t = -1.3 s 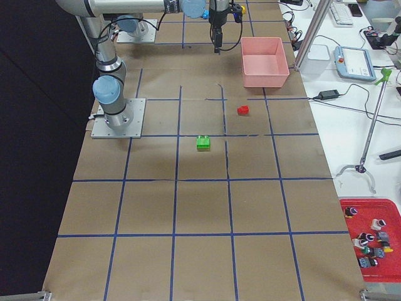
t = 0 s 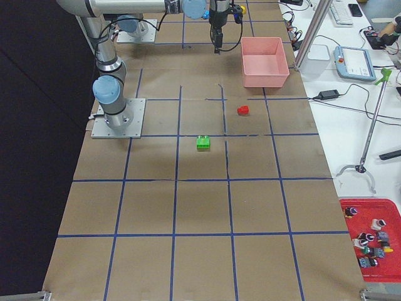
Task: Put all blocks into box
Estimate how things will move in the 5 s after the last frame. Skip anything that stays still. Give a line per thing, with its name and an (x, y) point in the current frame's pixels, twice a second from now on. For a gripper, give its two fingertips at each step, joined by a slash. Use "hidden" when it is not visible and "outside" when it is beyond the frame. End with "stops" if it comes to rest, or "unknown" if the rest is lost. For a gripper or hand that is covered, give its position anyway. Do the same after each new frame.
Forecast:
green block: (203, 143) (203, 143) (203, 143) (203, 143) (203, 143) (203, 143) (203, 143) (203, 143) (203, 143) (219, 124) (235, 104)
robot's left gripper: outside outside outside outside outside (213, 5)/(204, 9) (210, 15)/(202, 19) stops
robot's right gripper: (215, 42)/(217, 54) (214, 44)/(216, 56) (220, 62)/(224, 76) (222, 95)/(225, 110) (211, 120)/(212, 135) (206, 128)/(207, 143) (207, 134)/(208, 148) (208, 136)/(208, 151) (205, 136)/(205, 150) (205, 139)/(206, 149) (218, 129)/(221, 138)

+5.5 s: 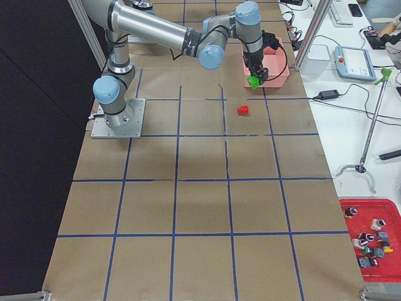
green block: (254, 82) (256, 77) (259, 72) (262, 67) stops
robot's left gripper: outside/(211, 3) outside outside (249, 1)/(250, 5) (250, 18)/(252, 23) (258, 38)/(261, 43) (263, 51)/(266, 56) (263, 36)/(268, 44) (258, 1)/(262, 9) outside outside
robot's right gripper: (254, 79)/(262, 86) (269, 45)/(276, 53) (268, 40)/(274, 47) (267, 38)/(275, 49) (271, 57)/(280, 67) (265, 80)/(273, 91) (249, 100)/(254, 112) (242, 106)/(245, 118) (243, 105)/(246, 117) (244, 107)/(246, 117) (243, 109)/(244, 114)

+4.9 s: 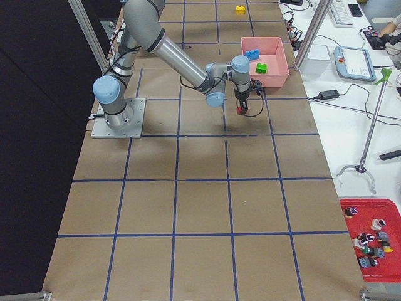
red block: (242, 110) (248, 89) (254, 68) (260, 55) (266, 60) (272, 64) stops
yellow block: (240, 10) hidden hidden hidden hidden (240, 10) hidden hidden hidden hidden (258, 30)
robot's left gripper: outside outside outside/(245, 3) (239, 6)/(241, 11) (237, 10)/(239, 16) (238, 11)/(240, 15) (239, 11)/(240, 15) outside/(243, 2) outside (254, 5)/(256, 10) (256, 31)/(258, 36)
robot's right gripper: (243, 110)/(244, 115) (251, 97)/(252, 102) (259, 59)/(261, 64) (263, 49)/(265, 54) (269, 47)/(271, 53) (270, 40)/(275, 52) (264, 34)/(268, 47) (239, 19)/(244, 30) (228, 19)/(232, 30) (204, 34)/(206, 45) (200, 40)/(202, 52)

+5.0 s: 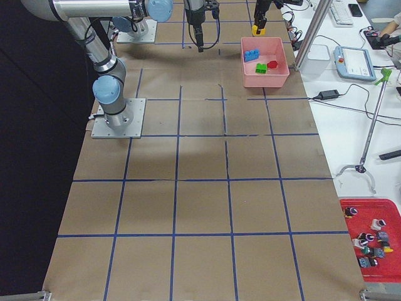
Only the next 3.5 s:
yellow block: (258, 30) (260, 42) (262, 54) (263, 58) stops
robot's left gripper: (256, 33)/(259, 38) (260, 43)/(263, 51) (258, 22)/(261, 31) outside outside stops
robot's right gripper: (200, 40)/(202, 52) (206, 35)/(208, 47) (208, 34)/(209, 46) (212, 32)/(214, 43) stops

